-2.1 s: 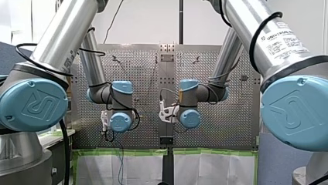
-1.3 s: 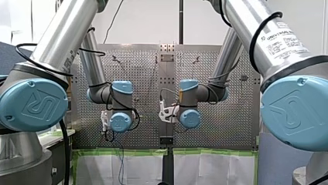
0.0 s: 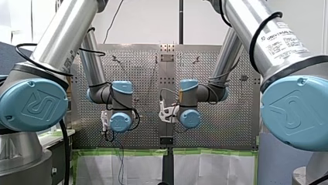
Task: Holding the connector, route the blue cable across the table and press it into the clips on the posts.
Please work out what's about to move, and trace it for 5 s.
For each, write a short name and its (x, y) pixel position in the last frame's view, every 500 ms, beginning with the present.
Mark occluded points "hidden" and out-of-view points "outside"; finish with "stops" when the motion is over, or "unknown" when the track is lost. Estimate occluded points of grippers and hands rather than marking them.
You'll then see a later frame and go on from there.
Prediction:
blue cable with connector: (122, 149) (122, 149) (122, 149) (122, 150) (121, 149) (120, 148) (118, 147) (116, 143) (113, 135) (110, 127) (105, 119)
robot's left gripper: (134, 112) (134, 112) (134, 112) (134, 112) (134, 112) (130, 107) (128, 105) (129, 105) (124, 93) (122, 79) (117, 66)
robot's right gripper: (175, 110) (175, 110) (175, 110) (173, 118) (173, 126) (173, 126) (173, 125) (164, 106) (158, 86) (155, 67) (153, 68)

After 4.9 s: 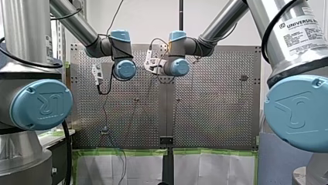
blue cable with connector: (106, 120) (101, 115) (97, 112) (97, 111) (96, 110) (96, 109) (95, 107) (96, 107) (101, 108) (100, 109) (98, 109)
robot's left gripper: (118, 68) (114, 62) (113, 58) (108, 58) (105, 56) (104, 58) (102, 60) (105, 62) (103, 64) (100, 67) (103, 69)
robot's right gripper: (153, 70) (148, 69) (147, 65) (142, 66) (140, 62) (138, 59) (139, 51) (143, 57) (142, 58) stops

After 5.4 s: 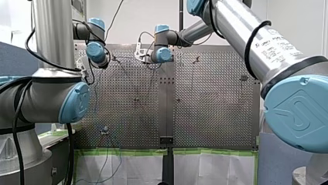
robot's left gripper: (104, 63) (108, 56) (117, 57) (122, 51) (126, 51) (126, 63) (126, 66) stops

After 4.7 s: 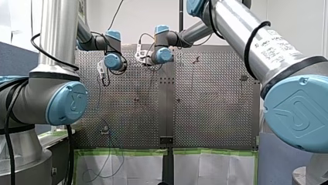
blue cable with connector: (97, 106) (97, 106) (97, 106) (97, 105) (96, 105) (96, 104) (99, 103) (102, 101) stops
robot's left gripper: (123, 65) (124, 66) (125, 66) (127, 68) (125, 70) (123, 71) (122, 84) (123, 100) (127, 97) (127, 101) (126, 101)
robot's right gripper: (145, 62) (144, 62) (144, 62) (144, 62) (144, 63) (144, 71) (147, 82) (149, 92) (152, 104) (155, 102) (155, 99)

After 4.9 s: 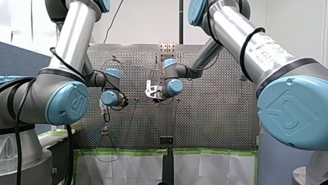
robot's left gripper: (127, 100) (127, 105) (128, 102) (128, 101) (127, 102) (128, 100) (129, 97) (128, 96) (126, 100) (127, 98) (131, 95)
robot's right gripper: (155, 99) (154, 99) (156, 99) (155, 98) (155, 98) (157, 98) (161, 97) (162, 96) (165, 97) stops

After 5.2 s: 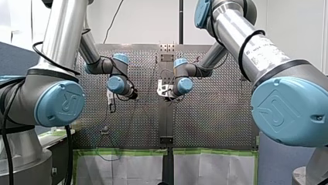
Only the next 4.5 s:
blue cable with connector: (108, 99) (108, 99) (108, 99) (108, 99) (107, 99) (107, 98) (107, 97) (107, 95) (104, 93) (98, 90)
robot's left gripper: (135, 93) (143, 94) (145, 98) (146, 106) (147, 107) (147, 99) (147, 100) (147, 99) (147, 89) (146, 77)
robot's right gripper: (166, 98) (167, 98) (166, 98) (166, 98) (166, 98) (167, 97) (167, 94) (167, 94) (168, 83) (169, 69)

